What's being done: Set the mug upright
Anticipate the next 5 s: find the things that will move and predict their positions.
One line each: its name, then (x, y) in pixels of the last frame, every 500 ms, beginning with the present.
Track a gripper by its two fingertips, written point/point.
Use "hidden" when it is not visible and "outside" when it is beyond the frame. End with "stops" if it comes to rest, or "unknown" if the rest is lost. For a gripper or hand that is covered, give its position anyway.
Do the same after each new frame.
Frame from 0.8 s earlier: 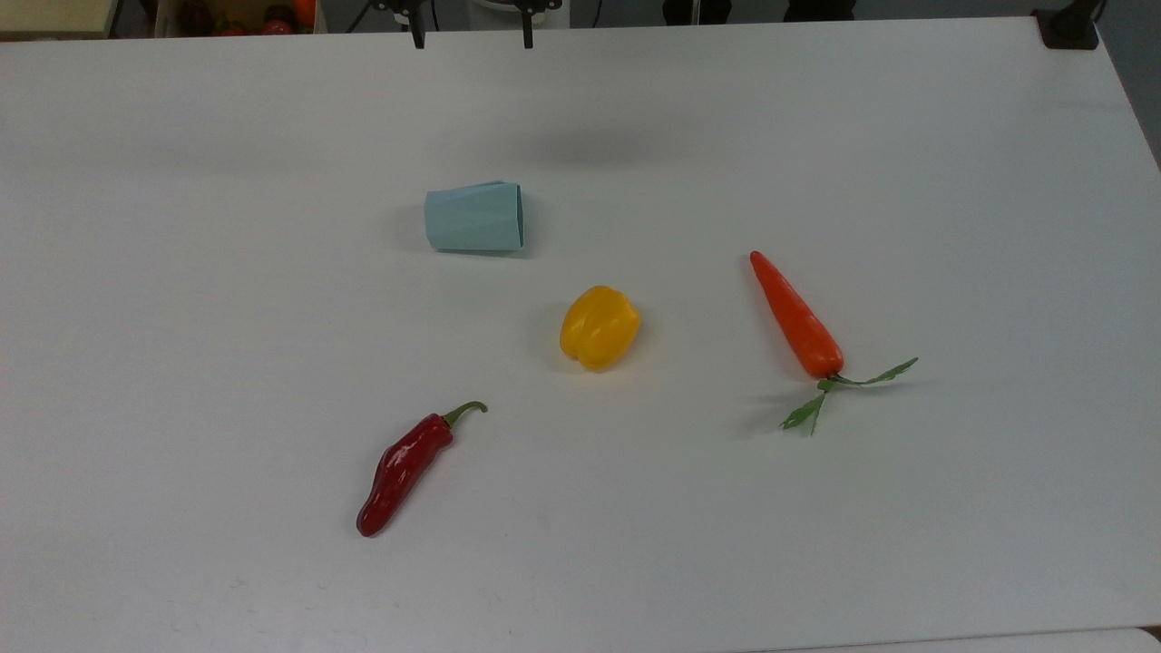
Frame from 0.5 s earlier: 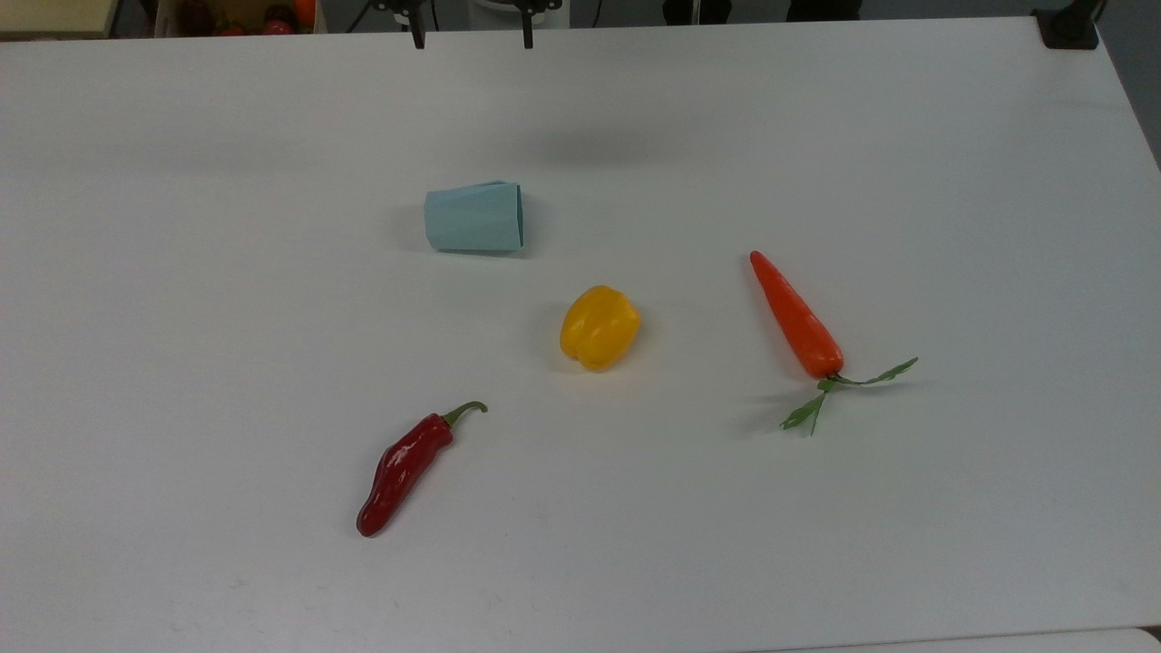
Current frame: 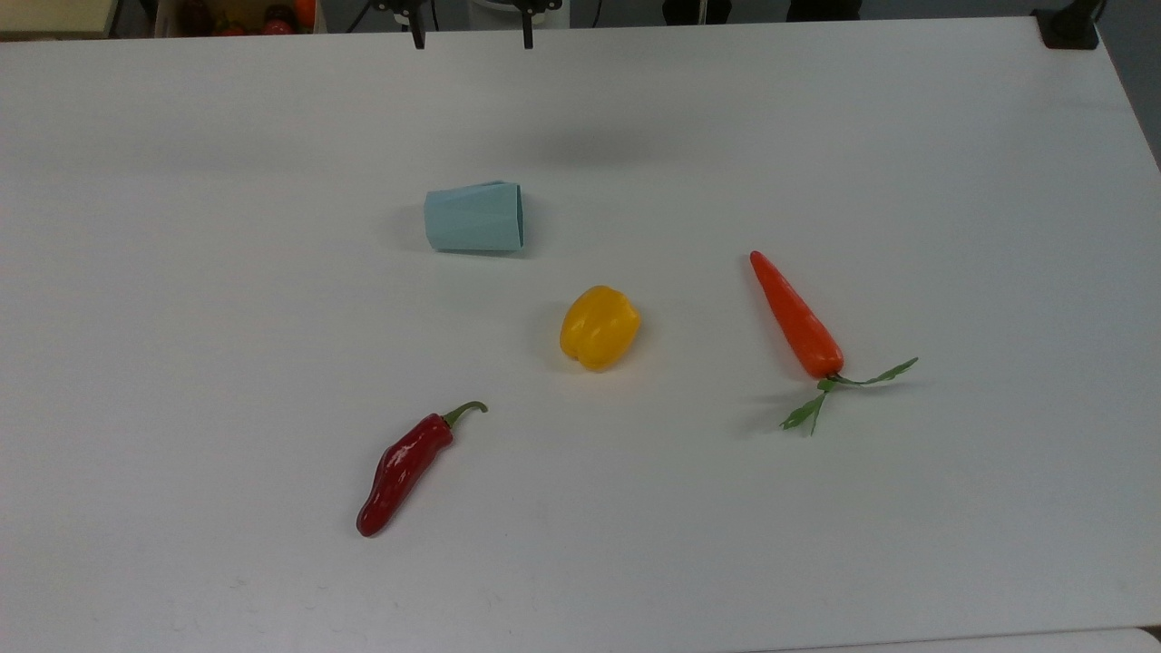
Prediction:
light blue hexagonal mug: (473, 218) (473, 218) (473, 218) (473, 218) (473, 218) (473, 218) (473, 218) (475, 219) (492, 216) (534, 182) (551, 161)
gripper: (427, 41)/(522, 42) (428, 42)/(523, 42) (463, 46)/(555, 58) (491, 85)/(570, 113) (498, 162)/(565, 195) (489, 186)/(551, 216) (469, 188)/(530, 219) (465, 201)/(490, 214) (465, 200)/(476, 206) (499, 171)/(506, 172) (516, 161)/(523, 160)

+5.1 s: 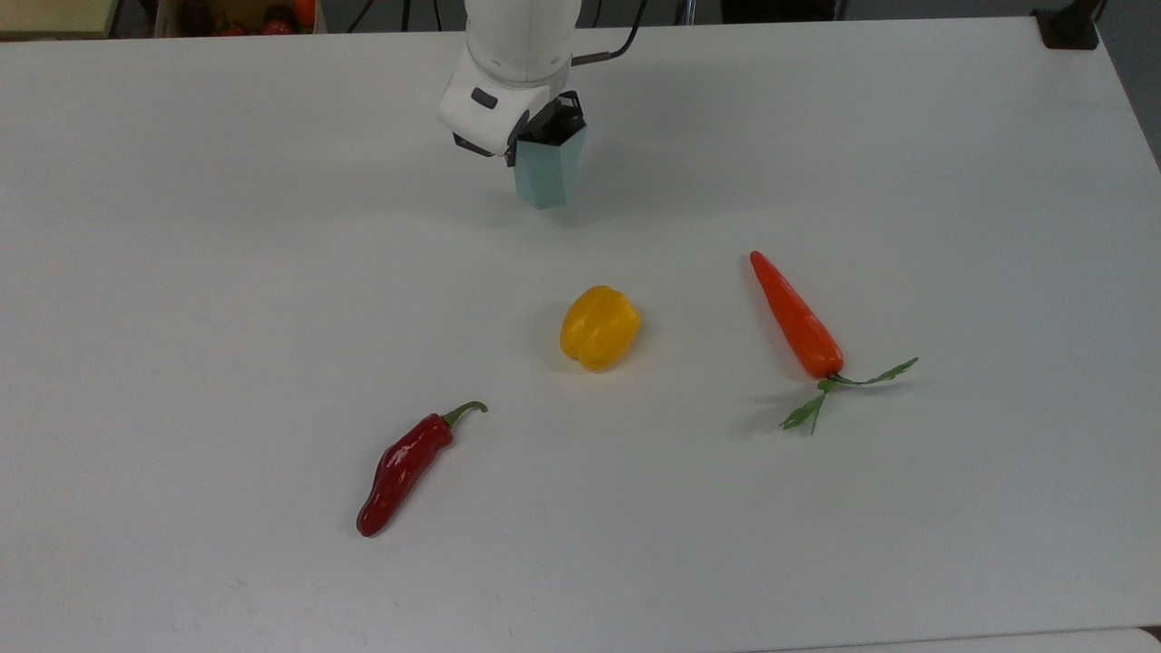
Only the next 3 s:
gripper: (512, 163)/(519, 162) (509, 189)/(515, 188) (503, 197)/(524, 192) (471, 168)/(547, 150) (418, 5)/outside outside (383, 39)/(478, 41)

